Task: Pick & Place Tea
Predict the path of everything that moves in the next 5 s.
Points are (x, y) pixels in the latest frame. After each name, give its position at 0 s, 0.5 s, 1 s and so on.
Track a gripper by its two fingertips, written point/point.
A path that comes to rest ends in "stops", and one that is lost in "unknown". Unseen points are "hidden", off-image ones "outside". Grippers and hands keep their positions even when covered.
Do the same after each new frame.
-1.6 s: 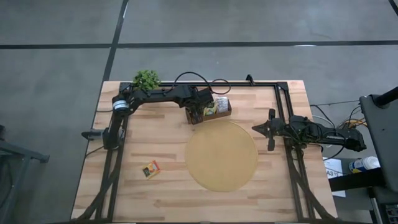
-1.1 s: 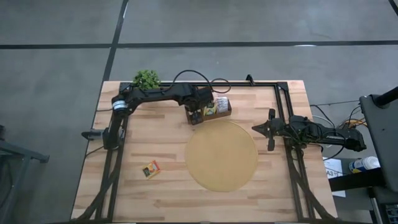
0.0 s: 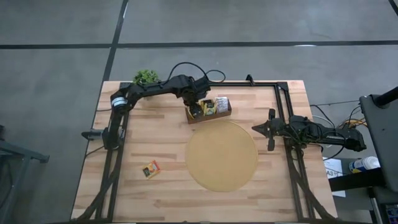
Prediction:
wooden tea organizer box: (208, 111) (208, 110) (207, 109) (206, 108) (206, 108) (206, 108) (206, 108) (205, 105) (203, 101) (205, 107) (205, 109)
robot's left gripper: (192, 100)/(196, 109) (191, 104)/(195, 113) (187, 97)/(191, 105) (188, 98)/(192, 107) (191, 102)/(195, 110) (188, 103)/(193, 111) (189, 100)/(194, 109) (189, 101)/(194, 109) (186, 97)/(192, 104) (189, 108)/(193, 115) (187, 110)/(191, 117)

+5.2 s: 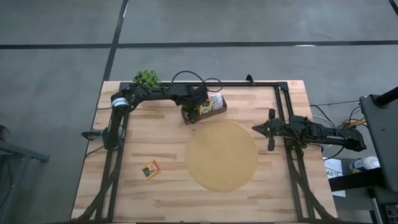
robot's left gripper: (189, 106)/(193, 113) (187, 103)/(191, 110) (189, 109)/(193, 116) (184, 111)/(188, 118) (186, 102)/(190, 109) (189, 106)/(193, 114) (194, 108)/(199, 115) (191, 101)/(195, 109) (190, 97)/(194, 105) (187, 97)/(190, 106) (193, 98)/(196, 106)

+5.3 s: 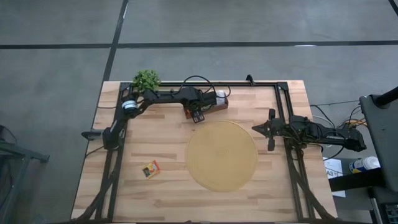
robot's left gripper: (192, 101)/(195, 109) (191, 100)/(194, 108) (190, 97)/(194, 105) (187, 102)/(190, 110) (185, 103)/(188, 111) (183, 98)/(188, 106) (166, 111)/(175, 114) (156, 142)/(165, 141) (157, 159)/(166, 157) (154, 169)/(164, 167) (153, 169)/(162, 167)

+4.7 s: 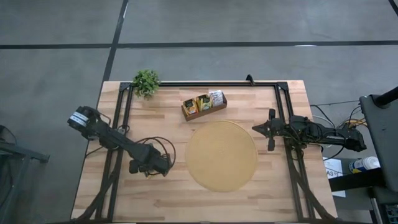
orange tea packet: (151, 169) (153, 170) (154, 166) hidden (197, 105) (195, 107) (193, 108) (192, 109) stops
robot's left gripper: (152, 169)/(161, 167) (154, 170)/(162, 168) (161, 167)/(162, 167) (172, 139)/(172, 139) (184, 112)/(185, 113) (194, 108)/(194, 109) (193, 103)/(193, 104) (191, 101)/(193, 108) (191, 103)/(192, 113) (192, 96)/(195, 106) (190, 96)/(193, 106)

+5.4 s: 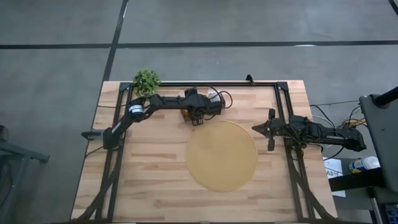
robot's left gripper: (191, 100)/(194, 109) (191, 96)/(194, 106) (185, 101)/(189, 110) (187, 103)/(190, 111) (187, 97)/(190, 106) (187, 101)/(191, 110) (189, 100)/(192, 109) (185, 109)/(188, 117) (190, 100)/(195, 108) (199, 95)/(205, 104) (191, 96)/(197, 103)

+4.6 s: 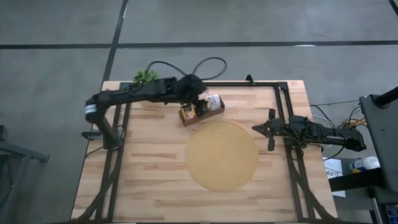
robot's left gripper: (200, 92)/(206, 101) (191, 100)/(196, 108) (181, 113)/(184, 121) (168, 113)/(170, 121) (164, 119)/(163, 127) (160, 120)/(159, 129) (158, 123)/(157, 132) (157, 126)/(157, 135) stops

